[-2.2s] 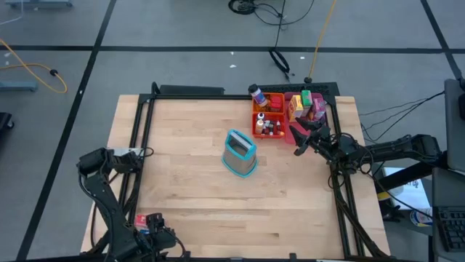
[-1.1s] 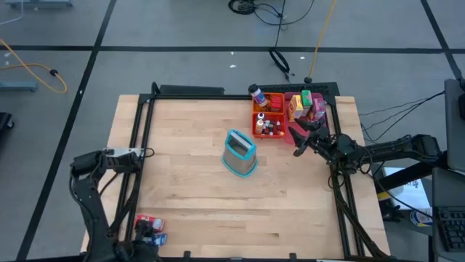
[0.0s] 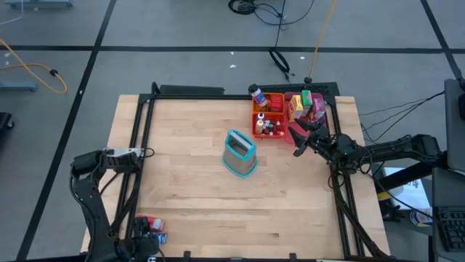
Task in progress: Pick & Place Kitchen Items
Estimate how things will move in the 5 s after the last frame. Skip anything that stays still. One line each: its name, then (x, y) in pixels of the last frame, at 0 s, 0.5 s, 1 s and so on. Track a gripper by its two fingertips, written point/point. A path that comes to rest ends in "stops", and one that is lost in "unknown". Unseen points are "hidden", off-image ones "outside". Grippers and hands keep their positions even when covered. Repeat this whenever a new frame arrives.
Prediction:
blue carton: (153, 239) (153, 238) (153, 238) (153, 238) (153, 236) (155, 232) (164, 230) (188, 229) (221, 222) (250, 206) (261, 182)
robot's left gripper: (151, 231)/(150, 254) (154, 224)/(154, 246) (155, 224)/(154, 246) (155, 223)/(154, 245) (155, 223)/(154, 244) (157, 224)/(157, 233) (163, 226)/(164, 235) (187, 223)/(188, 233) (223, 221)/(224, 231) (250, 196)/(252, 206) (263, 178)/(264, 187)

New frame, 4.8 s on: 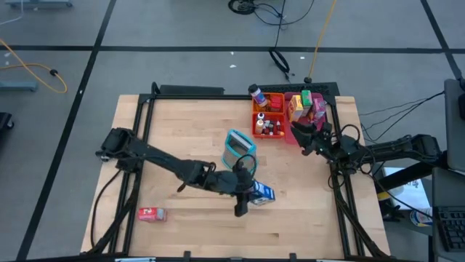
blue carton: (260, 193) (262, 167) (267, 157) (271, 157) (271, 158) (270, 160) (270, 163) (271, 164) (273, 164) (275, 163) (278, 158)
robot's left gripper: (260, 188)/(261, 197) (263, 162)/(264, 171) (269, 152)/(271, 162) (277, 152)/(279, 162) (279, 153)/(280, 163) (276, 159)/(277, 168) (276, 159)/(277, 169) (277, 158)/(278, 168) (279, 159)/(280, 169) (278, 160)/(279, 169) (272, 156)/(273, 166)
robot's right gripper: (290, 127)/(292, 123) (292, 156)/(287, 148) (285, 163)/(282, 152) (280, 166)/(278, 155) (276, 164)/(275, 153) (278, 162)/(277, 150) (278, 169)/(276, 158) (278, 172)/(275, 159) (274, 174)/(270, 160) (271, 169)/(270, 164) (276, 163)/(275, 158)

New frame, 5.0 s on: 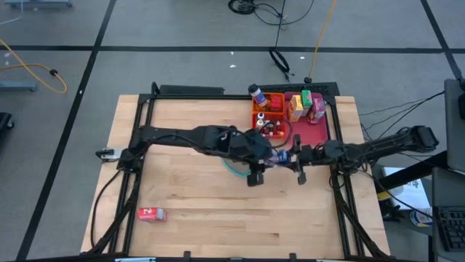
blue carton: (278, 158) (292, 139) (307, 120) (315, 114) (316, 115) (314, 118) (312, 118) stops
robot's left gripper: (272, 156)/(273, 166) (245, 166)/(247, 176) (223, 186)/(227, 196) (207, 205)/(212, 216) (206, 206)/(211, 217) (207, 206)/(211, 217) (207, 206)/(211, 217) (207, 206)/(211, 217) (201, 216)/(204, 228) (176, 230)/(178, 241) (164, 213)/(165, 224)
robot's right gripper: (276, 163)/(275, 158) (287, 137)/(290, 132) (303, 121)/(307, 119) (311, 118)/(315, 117) (310, 116)/(314, 116) (316, 120)/(321, 120) (313, 118)/(318, 118) (310, 117)/(319, 117) (305, 116)/(316, 115) (301, 117)/(311, 114) (300, 118)/(310, 114)

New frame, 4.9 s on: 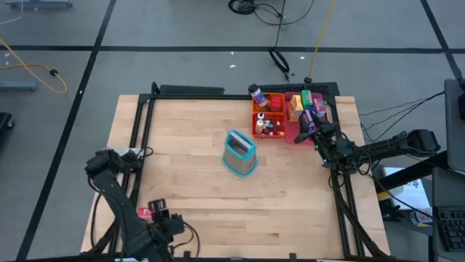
red and pink carton: (152, 214) (152, 214) (152, 214) (152, 214) hidden (152, 214) (152, 214) (153, 216) (162, 213) (177, 209) (202, 205)
robot's left gripper: (167, 216)/(169, 226) (156, 206)/(158, 215) (163, 206)/(165, 215) (159, 200)/(162, 216) (149, 201)/(152, 219) (146, 202)/(149, 219) (145, 204)/(150, 220) (152, 208)/(156, 222) (155, 215)/(156, 218) (167, 214)/(169, 218) (203, 205)/(204, 208)
robot's right gripper: (300, 118)/(311, 114) (300, 118)/(310, 114) (300, 118)/(310, 115) (300, 118)/(310, 115) (300, 118)/(310, 115) (300, 118)/(310, 115) (300, 118)/(310, 115) (300, 119)/(310, 115) (300, 119)/(310, 115) (300, 119)/(310, 115) (287, 130)/(293, 121)

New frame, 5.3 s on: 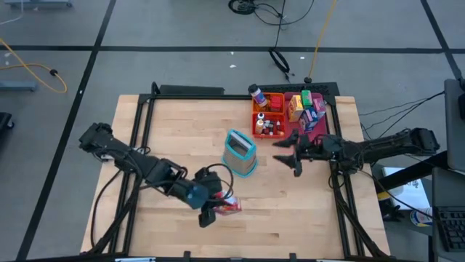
red and pink carton: (226, 204) (235, 194) (245, 184) (255, 178) (258, 176) (259, 175) (259, 175) (259, 175) (266, 165) (278, 145) (302, 119)
robot's left gripper: (224, 201)/(225, 205) (235, 192)/(235, 195) (244, 182)/(245, 185) (254, 176)/(255, 180) (258, 174)/(258, 177) (261, 175)/(262, 179) (260, 176)/(261, 179) (260, 172)/(262, 182) (237, 160)/(241, 175) (214, 171)/(219, 186) (205, 176)/(212, 190)
robot's right gripper: (273, 153)/(274, 142) (268, 169)/(266, 157) (264, 178)/(260, 166) (263, 187)/(258, 175) (263, 187)/(258, 174) (261, 186)/(258, 176) (262, 185)/(259, 176) (262, 184)/(259, 176) (265, 176)/(263, 167) (277, 155)/(279, 147) (297, 127)/(305, 124)

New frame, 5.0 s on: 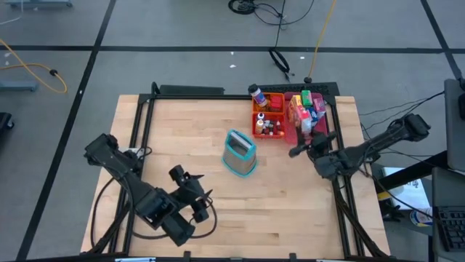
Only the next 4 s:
robot's right gripper: (297, 127)/(305, 124) (303, 120)/(309, 119) (298, 115)/(305, 114) (296, 115)/(304, 114) stops

